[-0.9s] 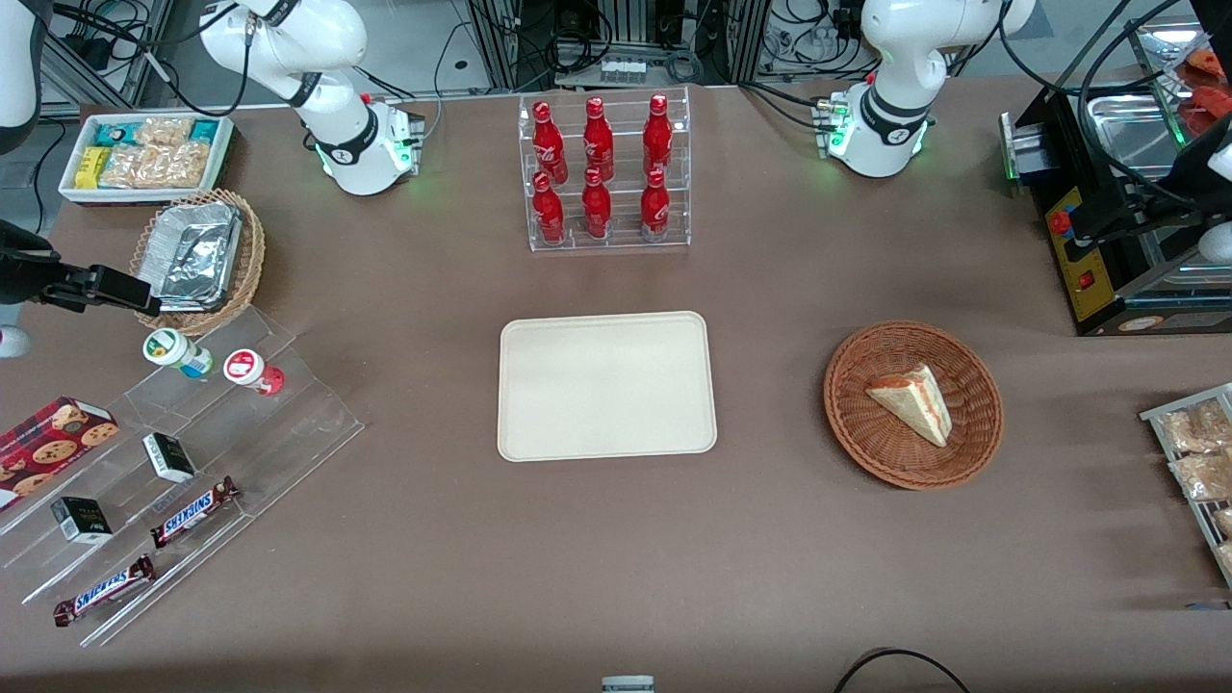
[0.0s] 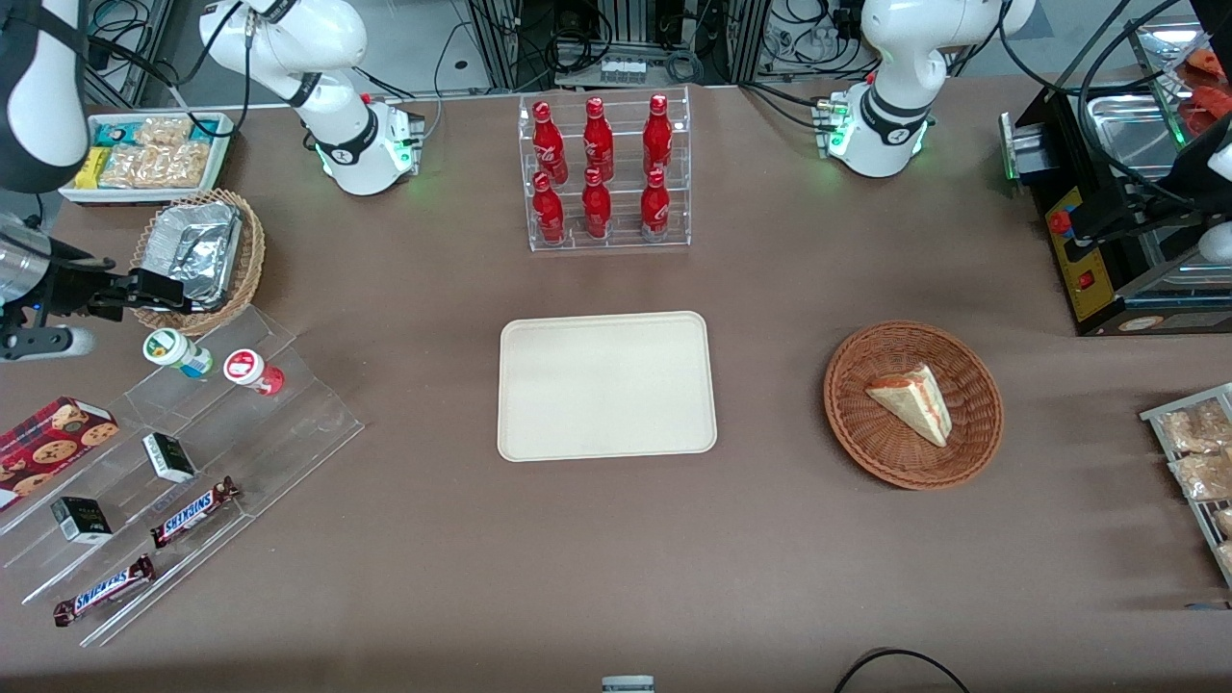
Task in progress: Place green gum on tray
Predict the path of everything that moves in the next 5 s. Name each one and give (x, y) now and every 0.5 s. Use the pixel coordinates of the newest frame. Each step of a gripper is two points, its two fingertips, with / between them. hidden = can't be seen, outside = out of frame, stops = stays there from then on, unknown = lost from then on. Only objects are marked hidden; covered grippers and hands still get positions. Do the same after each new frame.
green gum bottle: (177, 352) (177, 352) (177, 352) (177, 352) (177, 352) (176, 351) (174, 348) (220, 338) (318, 321) (370, 312) hidden
gripper: (123, 313)/(187, 308) (110, 332)/(173, 306) (122, 352)/(180, 322) (133, 363)/(189, 333) (135, 366)/(191, 336) (151, 363)/(185, 344) (152, 363)/(185, 344) (157, 349)/(191, 325) (262, 325)/(298, 304) (408, 317)/(444, 303) (530, 347)/(565, 343)

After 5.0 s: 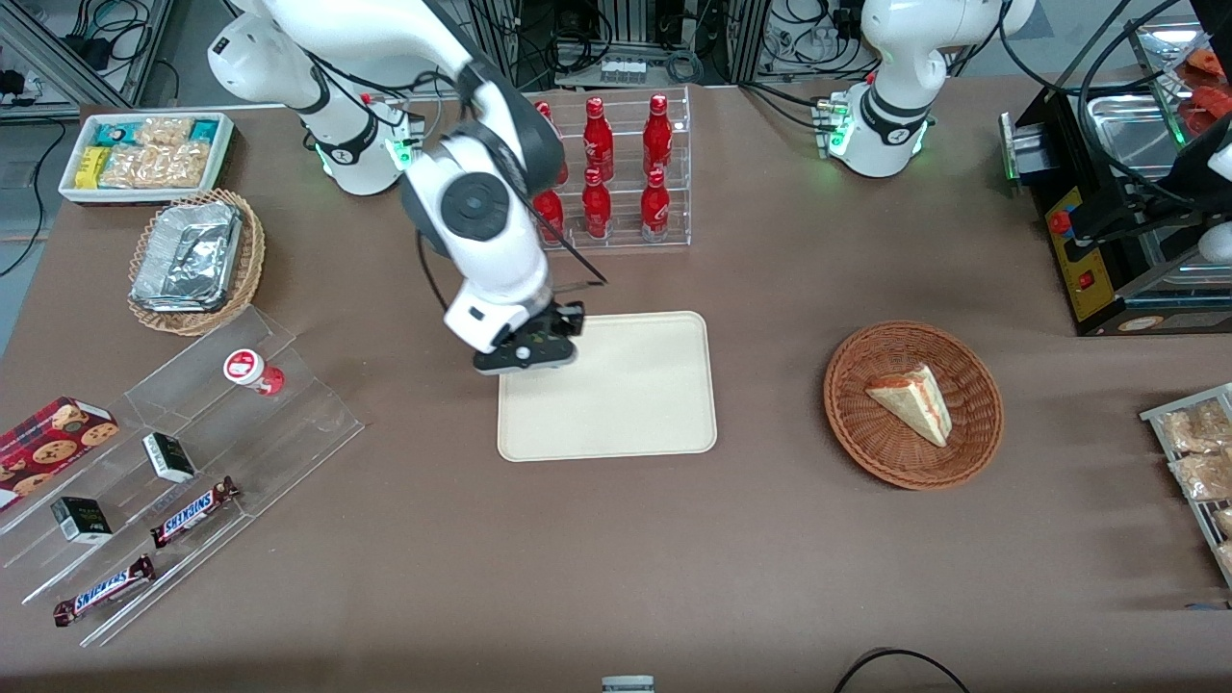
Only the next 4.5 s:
gripper: (524, 346)/(559, 341) (559, 370)/(591, 370) (577, 364)/(607, 365) (579, 364)/(617, 367) (515, 365)/(571, 367) (352, 328)/(411, 326) (206, 282)/(268, 282) (134, 270)/(197, 271) (109, 273)/(174, 274) (103, 285)/(168, 285)

